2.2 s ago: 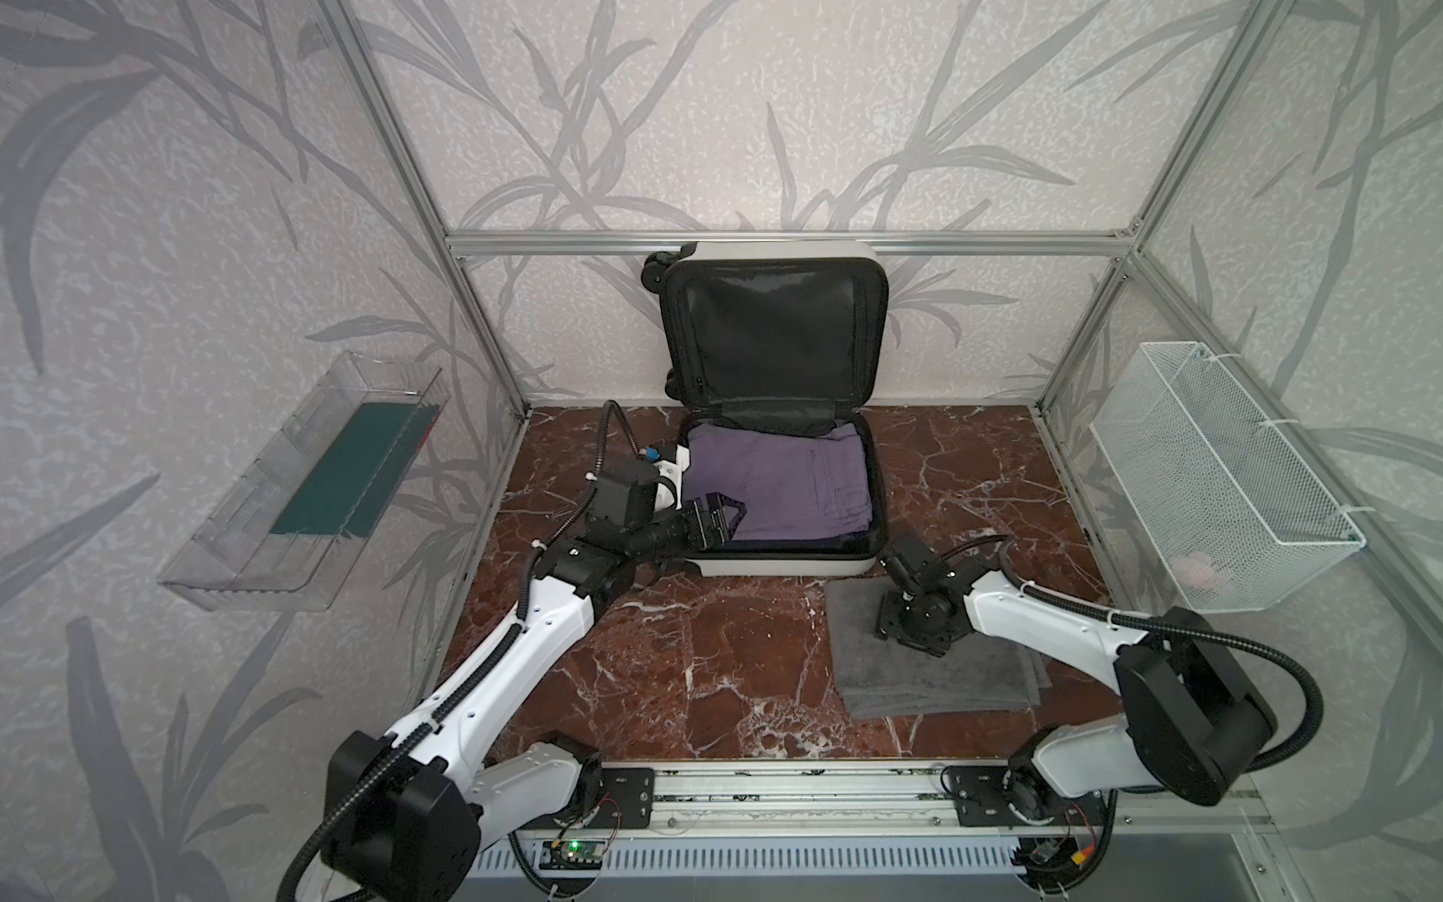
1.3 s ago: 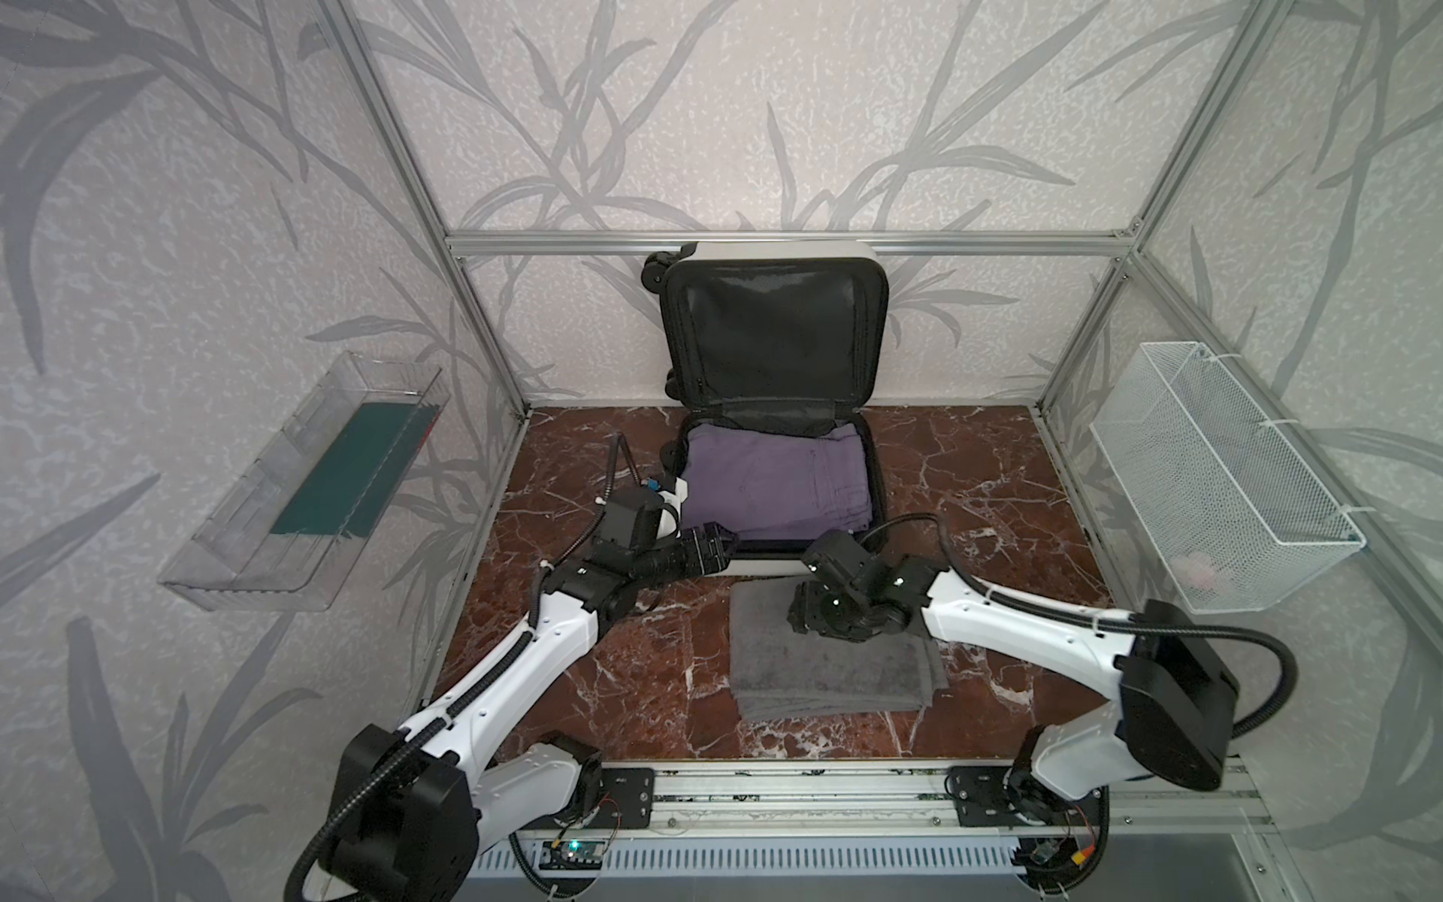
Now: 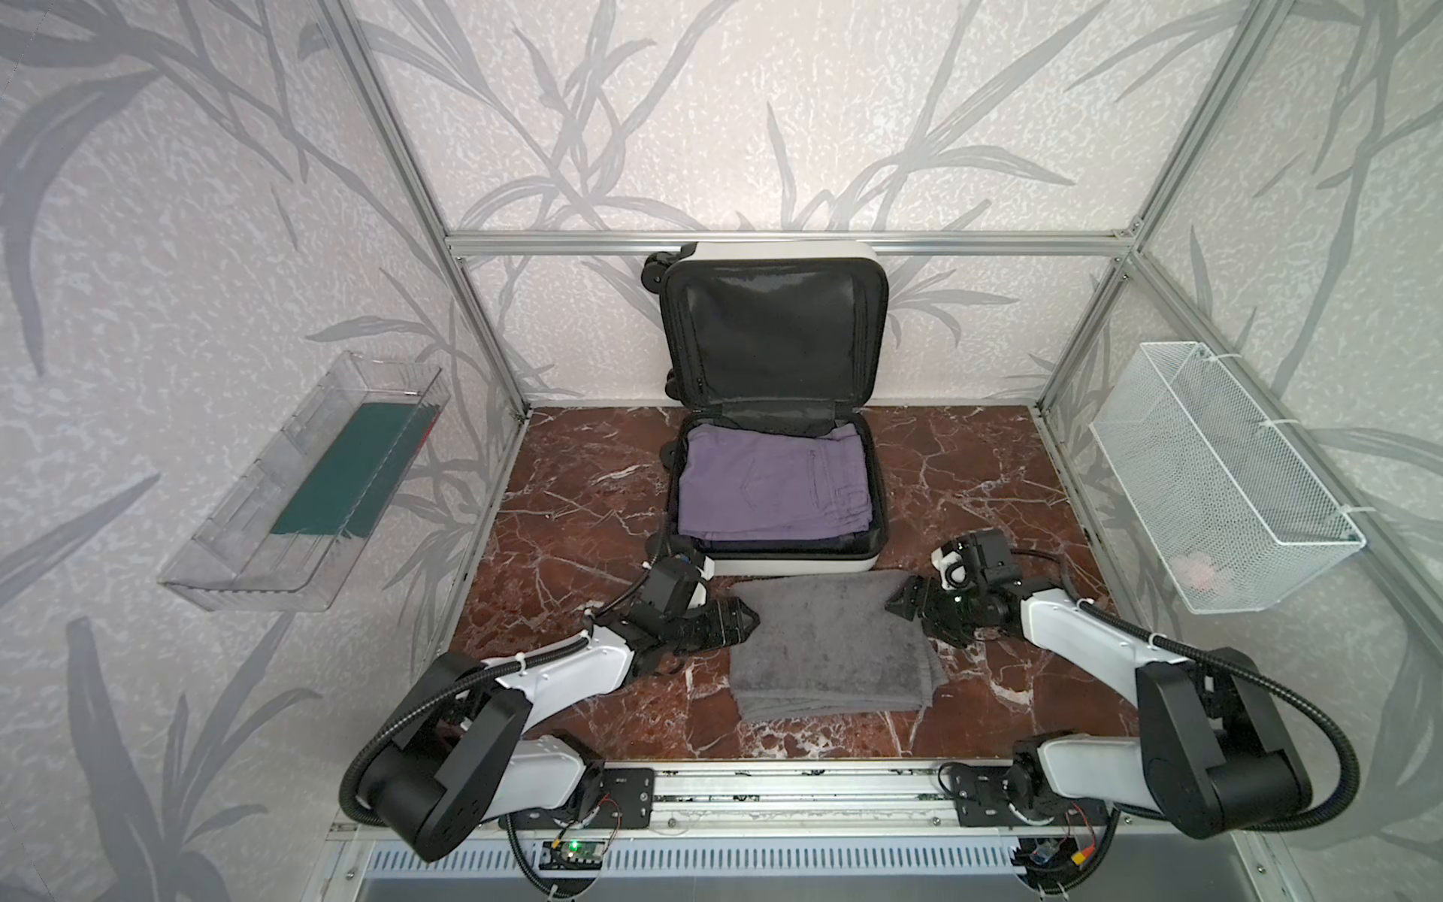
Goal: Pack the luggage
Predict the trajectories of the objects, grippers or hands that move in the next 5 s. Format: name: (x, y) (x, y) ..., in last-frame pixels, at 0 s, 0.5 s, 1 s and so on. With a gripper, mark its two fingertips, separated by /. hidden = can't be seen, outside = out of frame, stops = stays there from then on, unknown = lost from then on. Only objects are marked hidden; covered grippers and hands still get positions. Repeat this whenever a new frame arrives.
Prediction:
folded gray towel: (834, 647) (834, 647) (827, 625) (813, 542) (789, 485) (779, 479) stops
left gripper: (755, 613)/(746, 638) (755, 622)/(749, 636) (758, 586)/(751, 598) (740, 506)/(735, 517) (720, 455)/(717, 466) (713, 448)/(711, 459) (711, 447)/(708, 458) (699, 410)/(695, 434) (718, 415)/(711, 437) (728, 413)/(723, 435) (708, 374)/(715, 406)
right gripper: (900, 586)/(888, 609) (900, 611)/(893, 622) (900, 595)/(895, 604) (887, 511)/(885, 520) (860, 455)/(858, 464) (840, 448)/(838, 457) (828, 450)/(825, 460) (841, 435)/(845, 451) (832, 450)/(832, 466) (823, 458)/(818, 473) (832, 433)/(823, 451)

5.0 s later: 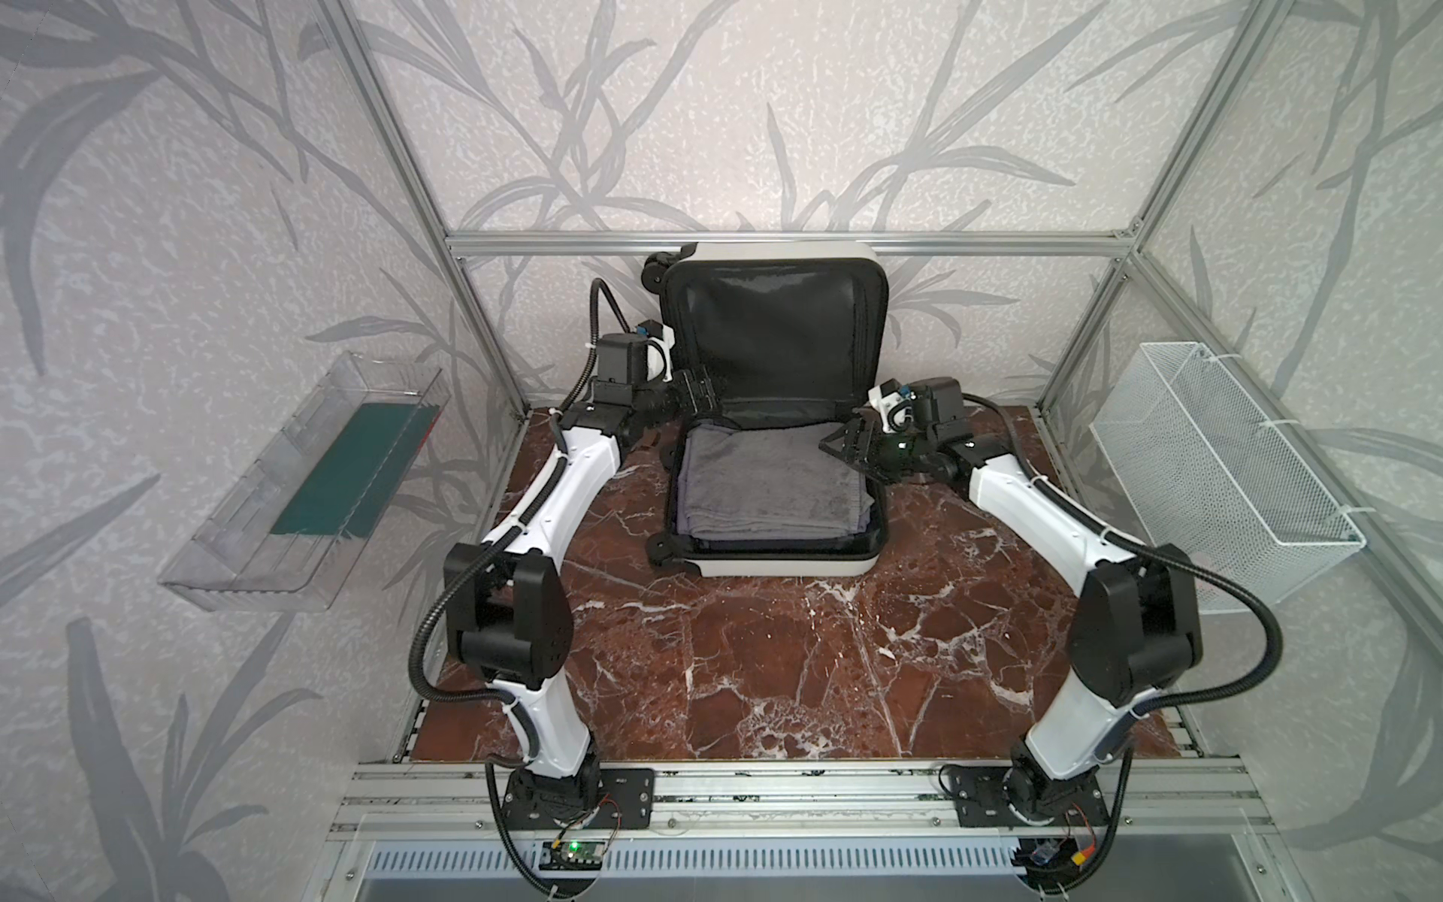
white hard-shell suitcase: (773, 417) (773, 417) (773, 417) (773, 416) (774, 424) (775, 465) (771, 478) stops
left gripper: (708, 374)/(715, 406) (676, 336)/(683, 368) (679, 322)/(683, 352) (672, 327)/(677, 356) (667, 354)/(673, 384) (651, 442)/(665, 471) (636, 488)/(657, 516) (661, 435)/(672, 467) (676, 440)/(681, 474) (688, 439)/(684, 470) (689, 436)/(686, 465)
right gripper: (832, 433)/(823, 451) (855, 440)/(855, 462) (861, 467)/(859, 487) (864, 481)/(861, 502) (876, 478)/(875, 502) (911, 461)/(922, 490) (920, 466)/(928, 496) (918, 476)/(922, 505) (895, 478)/(909, 510) (871, 465)/(895, 502) (867, 456)/(894, 495)

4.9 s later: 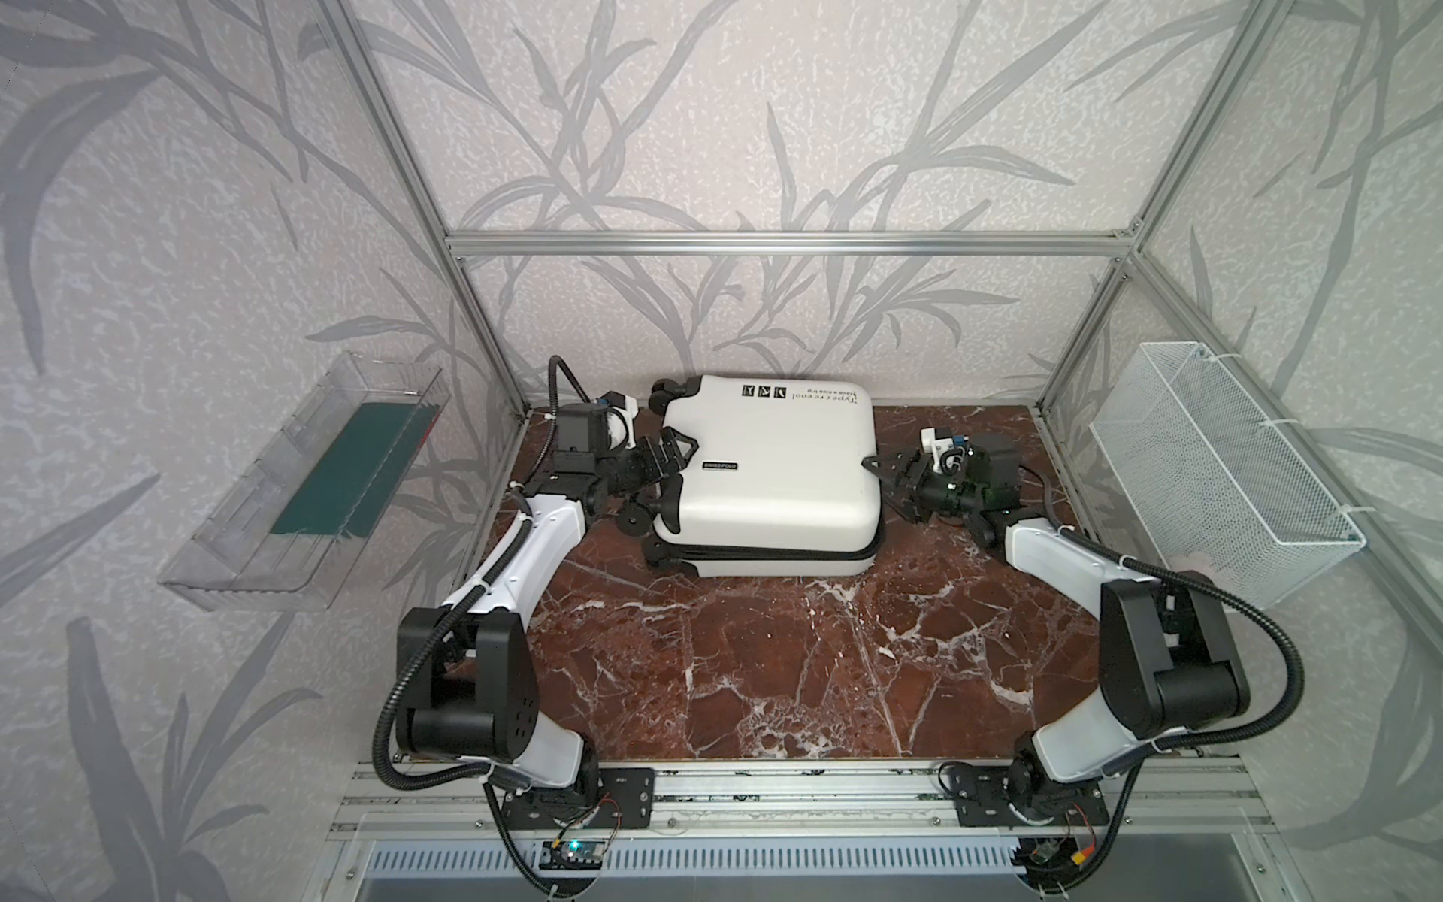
white hard-shell suitcase: (767, 476) (767, 476) (770, 476) (771, 476) (771, 476) (773, 478) (772, 482) (771, 483) (816, 488) stops
left gripper: (690, 437)/(685, 467) (688, 431)/(688, 458) (684, 436)/(684, 464) (693, 440)/(687, 471) (699, 442)/(690, 474) (697, 442)/(688, 474) (697, 453)/(686, 484) (697, 460)/(685, 492) (757, 511)/(753, 546) (728, 461)/(729, 492) (715, 398)/(717, 426)
right gripper: (866, 460)/(893, 498) (870, 437)/(897, 483) (898, 446)/(910, 489) (906, 449)/(911, 490) (907, 447)/(909, 489) (912, 446)/(912, 493) (928, 472)/(919, 514) (933, 528)/(956, 568) (924, 586)/(948, 623) (922, 580)/(948, 616) (920, 562)/(944, 595)

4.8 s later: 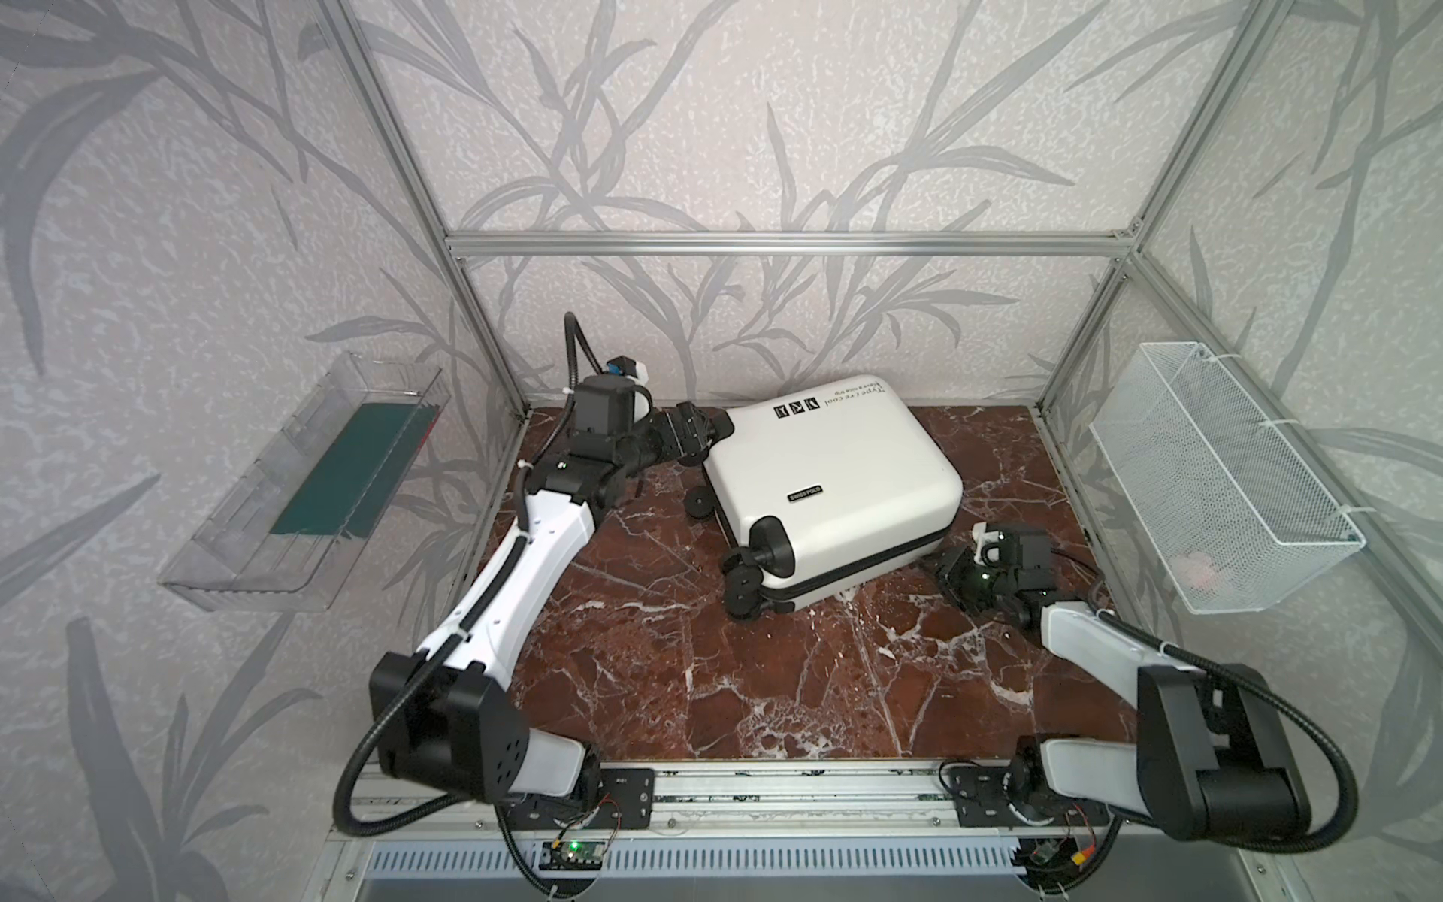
left gripper: (708, 419)/(710, 449) (726, 365)/(726, 392) (743, 395)/(739, 422) (751, 451)/(740, 485) (742, 471)/(733, 507) (719, 495)/(715, 530) (697, 518)/(697, 552) (691, 528)/(691, 561) (695, 528)/(692, 561) (697, 543)/(697, 573) (710, 561)/(708, 595)
right gripper: (920, 564)/(945, 598) (920, 559)/(942, 591) (922, 535)/(941, 563) (915, 480)/(927, 503) (909, 462)/(924, 485) (906, 506)/(918, 534) (903, 551)/(911, 583) (893, 561)/(900, 594) (882, 550)/(888, 584) stops

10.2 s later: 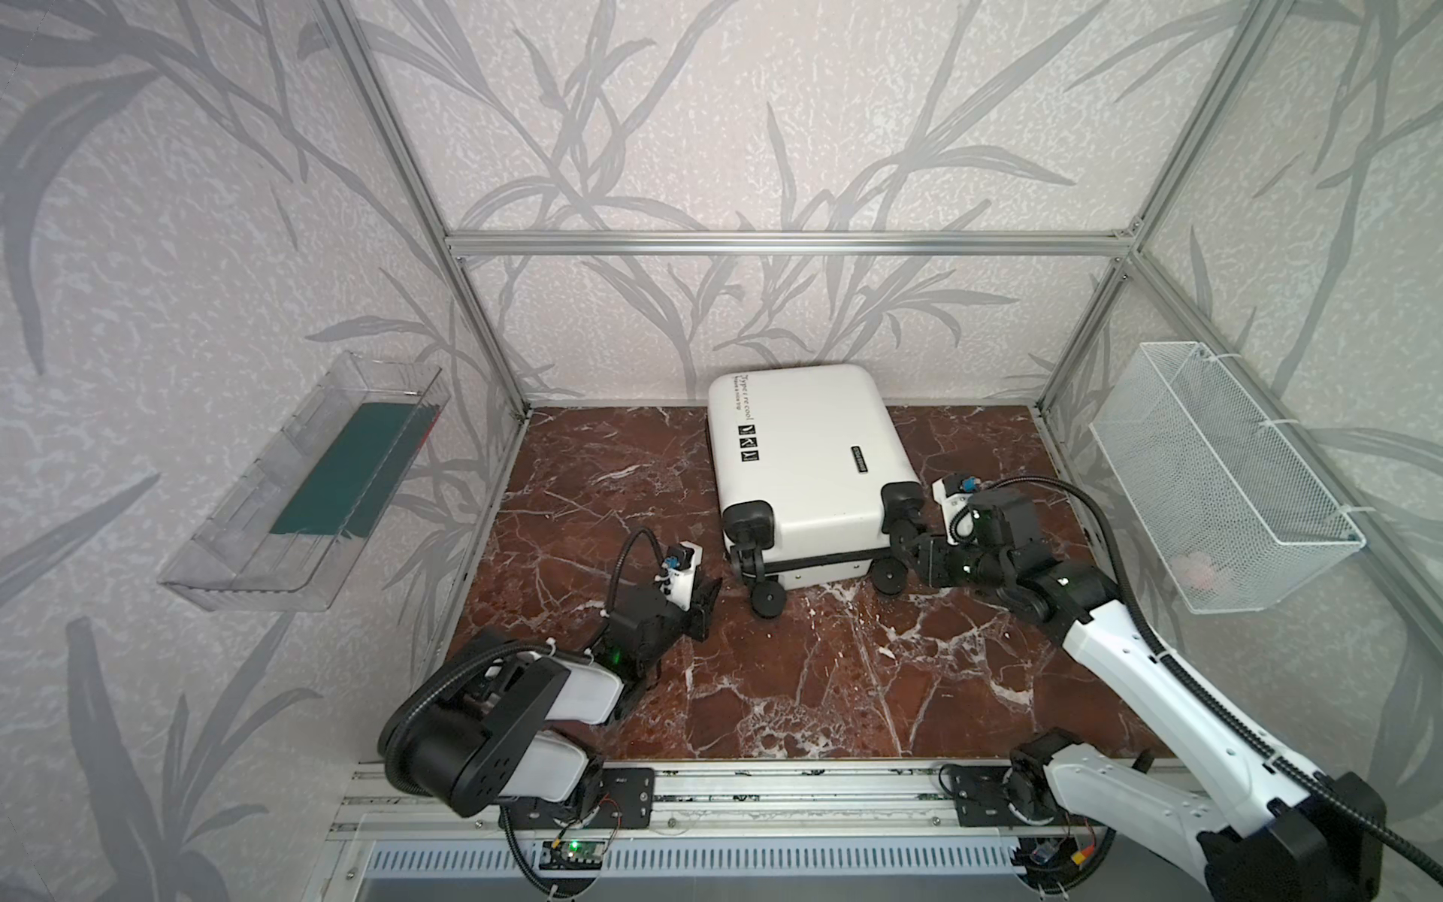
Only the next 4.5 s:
left gripper: (721, 580)/(717, 595) (733, 566)/(728, 579) (735, 564)/(730, 577) (735, 564)/(731, 578) (740, 572)/(738, 585) (744, 580)/(745, 592) (760, 584)/(764, 595) (800, 582)/(807, 591) (841, 573)/(848, 582) (877, 568)/(884, 577)

